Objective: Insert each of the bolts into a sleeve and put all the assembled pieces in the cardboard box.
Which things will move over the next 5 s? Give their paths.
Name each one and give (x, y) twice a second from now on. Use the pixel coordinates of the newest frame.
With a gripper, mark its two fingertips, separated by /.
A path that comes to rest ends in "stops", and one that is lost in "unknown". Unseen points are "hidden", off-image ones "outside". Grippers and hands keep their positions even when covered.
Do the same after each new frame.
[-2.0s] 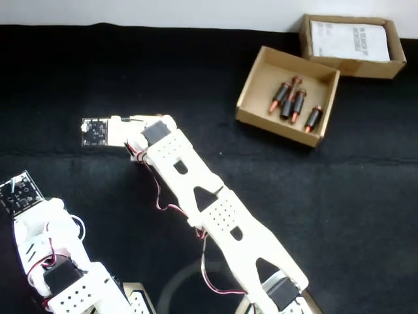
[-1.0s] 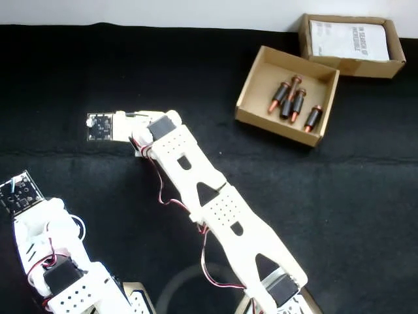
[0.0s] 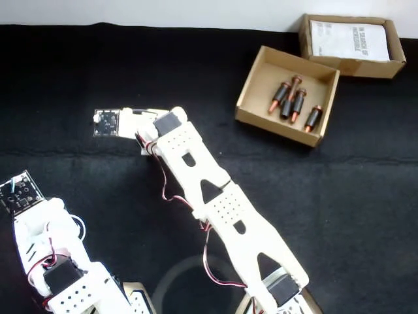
left gripper: (57, 222)/(63, 220) (61, 222)/(67, 220) (69, 223)/(74, 221) (77, 224)/(82, 222) (81, 224)/(86, 223) (86, 203)/(92, 203) (116, 169)/(126, 170) (147, 147)/(162, 150) (170, 134)/(187, 137) (185, 125)/(201, 128) (189, 124)/(197, 127)
right gripper: (159, 152)/(160, 141) (165, 142)/(167, 132) (229, 115)/(235, 111) (293, 89)/(304, 90) (307, 128)/(318, 131) (301, 161)/(312, 163) (296, 181)/(307, 184) (290, 192)/(301, 194) (283, 196)/(295, 197) (279, 198)/(290, 198) (279, 196)/(290, 196)

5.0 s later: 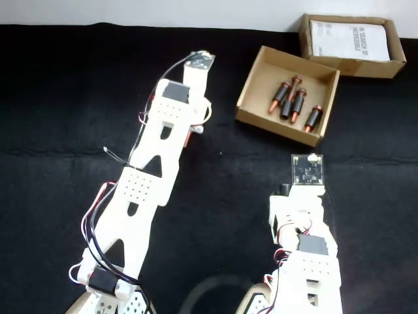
copper bolt: (192, 128) (184, 103) (175, 86) (163, 98) (152, 111) (173, 106) (208, 95) (226, 94) (227, 107) (226, 115) (227, 131)
black sleeve: (284, 194) (270, 189) (257, 183) (244, 166) (231, 150) (225, 143) (225, 143) (225, 143) (226, 144) stops
left gripper: (189, 124)/(197, 127) (181, 98)/(190, 100) (172, 80)/(182, 82) (160, 96)/(171, 97) (147, 111)/(160, 112) (168, 106)/(180, 108) (203, 93)/(215, 96) (221, 92)/(231, 95) (222, 105)/(233, 108) (221, 113)/(232, 117) (220, 130)/(239, 137)
right gripper: (279, 196)/(290, 196) (264, 191)/(277, 189) (249, 183)/(264, 180) (235, 165)/(250, 163) (221, 148)/(237, 145) (216, 141)/(232, 138) stops

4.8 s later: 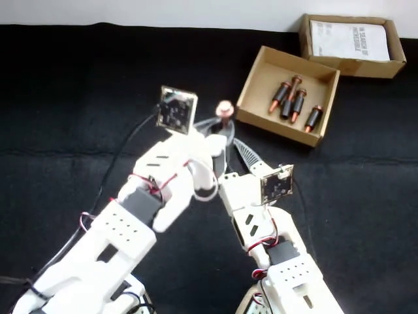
copper bolt: (225, 120) (229, 149) (229, 150) (242, 137) (254, 119) (257, 92) (255, 89) (270, 72) (269, 71) hidden (266, 98)
black sleeve: (227, 144) (229, 150) (229, 151) (242, 138) (254, 120) (257, 92) (255, 87) (270, 69) hidden hidden (266, 97)
left gripper: (220, 118)/(231, 122) (219, 148)/(251, 160) (201, 139)/(237, 150) (156, 148)/(174, 154) (119, 157)/(123, 159) (118, 165)/(123, 167) (124, 158)/(129, 160) (122, 158)/(126, 159) (122, 165)/(127, 166) stops
right gripper: (216, 141)/(233, 139) (217, 143)/(235, 141) (217, 142)/(235, 140) (230, 127)/(250, 129) (241, 109)/(263, 113) (243, 84)/(265, 85) (243, 83)/(262, 83) (263, 69)/(277, 69) (262, 78)/(275, 78) (260, 95)/(273, 96) (259, 97)/(276, 98)

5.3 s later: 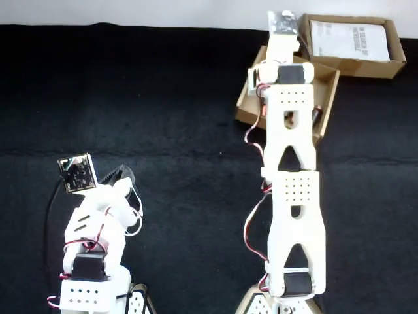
left gripper: (122, 165)/(127, 166) (122, 167)/(127, 169) (123, 168)/(128, 169) (123, 173)/(127, 174) (124, 190)/(128, 192) (124, 207)/(129, 208) (124, 213)/(129, 214) stops
right gripper: (257, 94)/(276, 95) (265, 87)/(283, 88) (270, 119)/(287, 118) (264, 192)/(280, 189) (267, 216)/(281, 215) (267, 234)/(281, 233) (268, 240)/(280, 240) (271, 226)/(282, 228) (275, 222)/(284, 224) (278, 228)/(286, 230) (279, 230)/(285, 232)

